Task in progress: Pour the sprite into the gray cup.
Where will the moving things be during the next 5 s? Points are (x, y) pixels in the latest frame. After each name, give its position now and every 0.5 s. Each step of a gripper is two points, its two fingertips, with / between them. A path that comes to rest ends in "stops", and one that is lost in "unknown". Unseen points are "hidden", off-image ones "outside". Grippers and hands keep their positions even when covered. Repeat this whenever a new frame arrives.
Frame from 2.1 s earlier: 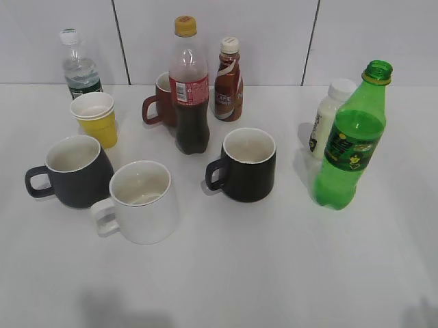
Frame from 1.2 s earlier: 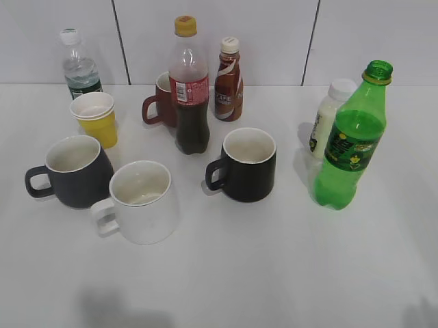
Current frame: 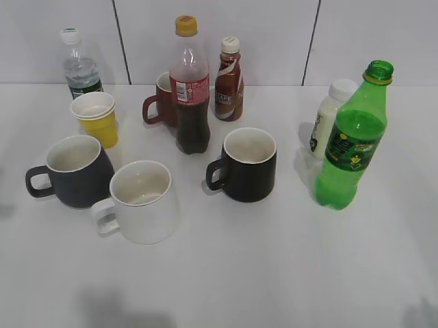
gray mug: (74, 172) (74, 172) (74, 172) (72, 172) (72, 172) (72, 172) (74, 171) (72, 160) (60, 135) (55, 122) (56, 123)
robot's left gripper: outside outside/(16, 143) (16, 176)/(36, 179) (8, 179)/(29, 180) (24, 191)/(42, 192) (19, 177)/(38, 178) (31, 168)/(45, 169) (46, 164)/(49, 164) (23, 113)/(26, 114) (21, 103)/(24, 104) (21, 103)/(24, 104)
robot's right gripper: outside outside outside outside outside outside outside outside outside (386, 151)/(421, 145) (363, 166)/(408, 158)

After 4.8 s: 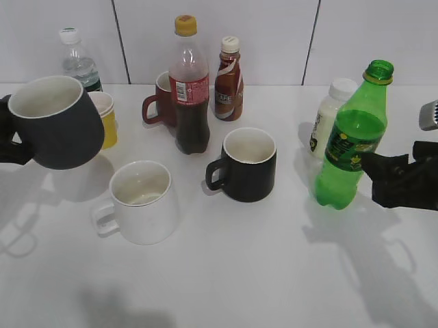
gray mug: (55, 122) (59, 125) (73, 133) (106, 138) (150, 141) (194, 143) (225, 140) (226, 142) (225, 145) (224, 147) (224, 148)
green Sprite bottle: (352, 139) (351, 139) (340, 136) (330, 117) (320, 87) (312, 60) (313, 60) (315, 63) (314, 65) stops
robot's left gripper: (21, 103)/(24, 104) (25, 104)/(28, 105) (38, 112)/(41, 113) (100, 105)/(103, 107) (136, 102)/(139, 104) (164, 99)/(167, 101) (194, 101)/(196, 103) (195, 103)/(198, 105) (195, 105)/(197, 107) (193, 108)/(196, 111) (192, 111)/(195, 113)
robot's right gripper: (368, 161)/(413, 152) (344, 161)/(386, 155) (323, 141)/(348, 139) (314, 139)/(338, 126) (299, 115)/(315, 90) (304, 82)/(313, 50) (308, 76)/(311, 43) (310, 73)/(309, 39) (310, 71)/(305, 38) (306, 66)/(299, 32) (305, 65)/(299, 32)

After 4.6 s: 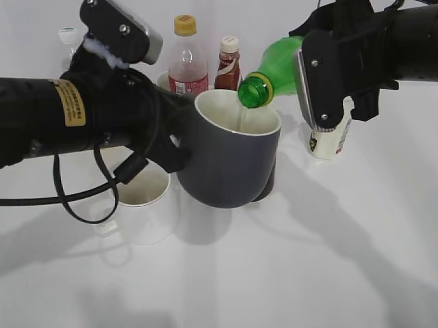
gray mug: (224, 148) (224, 148) (223, 149) (223, 150) (177, 75) (58, 91) (62, 134) (69, 159) (70, 168) (74, 169) (73, 170)
green Sprite bottle: (312, 64) (312, 64) (312, 64) (310, 61) (318, 37) (376, 102) (384, 111) (383, 111) (383, 111) (376, 119) (359, 132)
robot's left gripper: (193, 109)/(196, 111) (192, 111)/(195, 113) (192, 111)/(195, 113) (192, 111)/(195, 113) (161, 58)/(164, 60) (9, 81)/(13, 81) (28, 127)/(31, 127) (36, 150)/(40, 150) (29, 169)/(39, 170) (24, 170)/(41, 172) (20, 169)/(37, 172)
robot's right gripper: (306, 66)/(299, 33) (305, 65)/(298, 32) (305, 65)/(298, 32) (305, 65)/(299, 32) (295, 47)/(320, 26) (350, 118)/(379, 116) (355, 124)/(384, 123) (355, 123)/(384, 122) (355, 123)/(384, 122) (351, 126)/(379, 125) (335, 146)/(362, 143)

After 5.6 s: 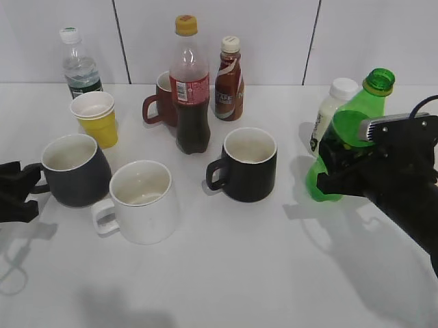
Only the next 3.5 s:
green Sprite bottle: (349, 136) (342, 134) stops
robot's left gripper: (20, 169)/(37, 172) (19, 167)/(36, 171) (12, 149)/(30, 153) outside outside outside stops
robot's right gripper: (325, 148)/(352, 143) (319, 148)/(357, 141) (324, 124)/(364, 117) (350, 8)/outside outside outside outside outside

